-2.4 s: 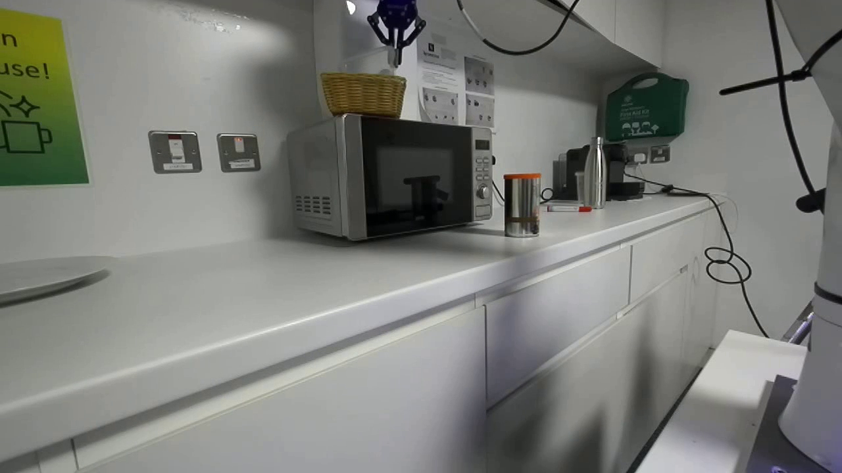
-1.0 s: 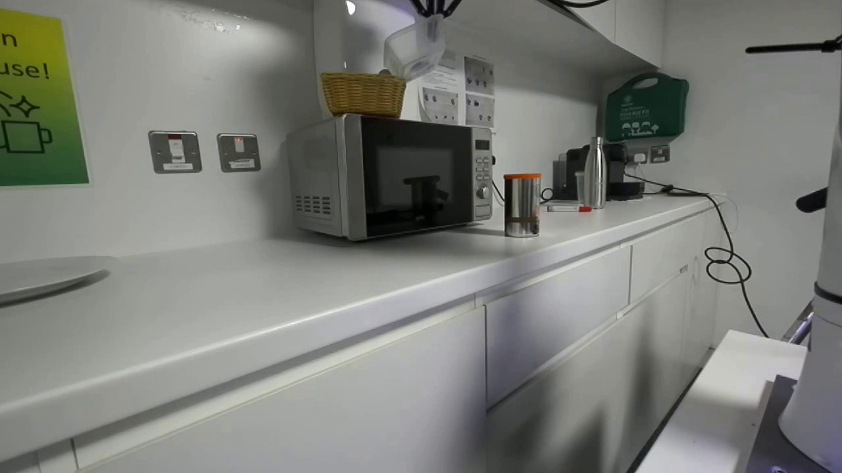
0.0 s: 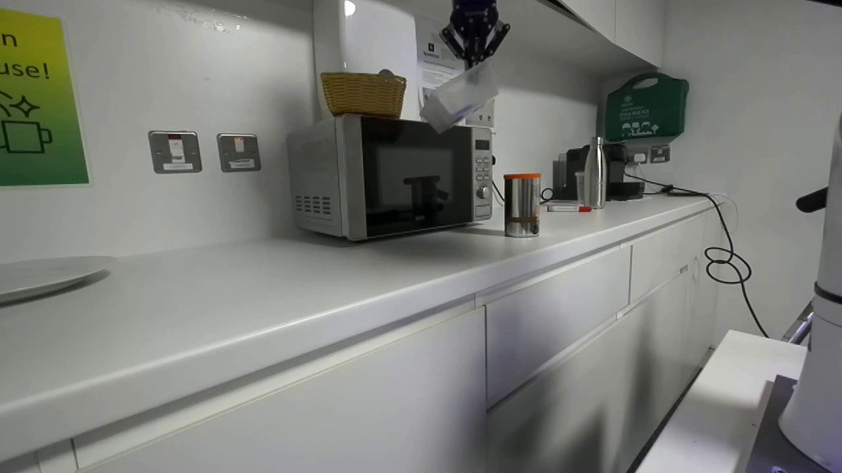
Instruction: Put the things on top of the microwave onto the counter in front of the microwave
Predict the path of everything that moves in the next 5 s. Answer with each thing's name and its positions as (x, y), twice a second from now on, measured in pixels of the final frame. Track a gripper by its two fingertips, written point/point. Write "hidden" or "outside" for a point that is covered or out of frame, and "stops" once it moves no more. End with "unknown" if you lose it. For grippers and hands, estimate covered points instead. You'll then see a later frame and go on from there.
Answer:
clear plastic container: (459, 96) (452, 137) (447, 180) (439, 204) (434, 225) (429, 237) (426, 243) stops
gripper: (476, 85)/(475, 85) (471, 127)/(470, 127) (460, 158)/(458, 158) (451, 182)/(449, 182) (448, 203)/(446, 203) (438, 211)/(437, 212) (441, 213)/(428, 217) (451, 200)/(417, 210) (448, 119)/(410, 127) (444, 70)/(403, 75) (441, 73)/(399, 79)

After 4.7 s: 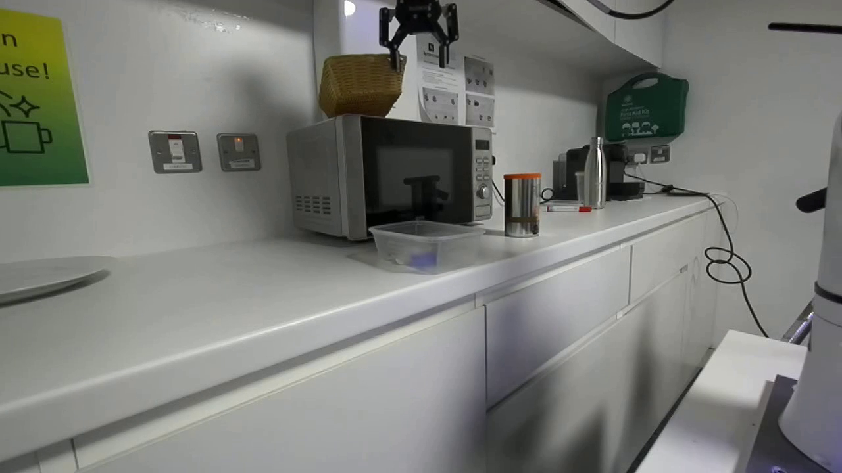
wicker basket: (360, 87) (359, 86) (358, 91) (358, 95) (358, 95) (358, 95) (360, 95) (366, 94) (381, 93) (397, 92) (414, 95)
gripper: (441, 68)/(400, 73) (441, 72)/(400, 79) (431, 76)/(387, 76) (435, 69)/(390, 67) (434, 68)/(392, 68) (422, 97)/(383, 100) (413, 106)/(382, 109) (403, 109)/(394, 110) (406, 99)/(401, 100) (431, 105)/(426, 106) (454, 97)/(448, 98)

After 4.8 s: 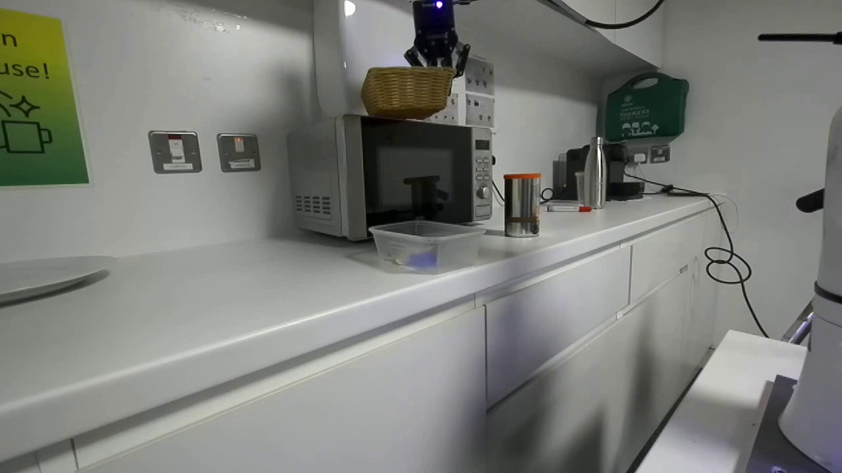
wicker basket: (407, 92) (425, 101) (444, 109) (453, 125) (460, 142) (468, 159) (476, 176) (482, 189) (487, 200) (494, 211) (502, 221)
gripper: (446, 102)/(440, 102) (465, 95)/(459, 96) (482, 101)/(476, 102) (500, 115)/(493, 116) (507, 125)/(501, 127) (504, 152)/(498, 153) (512, 165)/(507, 167) (522, 179)/(516, 180) (523, 187)/(517, 189) (532, 198)/(527, 201) (538, 203)/(530, 207)

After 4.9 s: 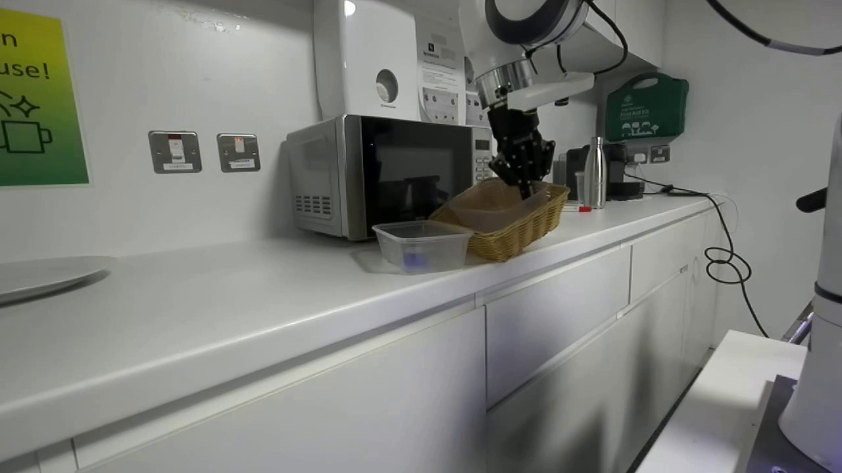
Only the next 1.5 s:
gripper: (537, 204)/(531, 206) (547, 196)/(520, 208) (535, 173)/(498, 186) (508, 132)/(465, 139)

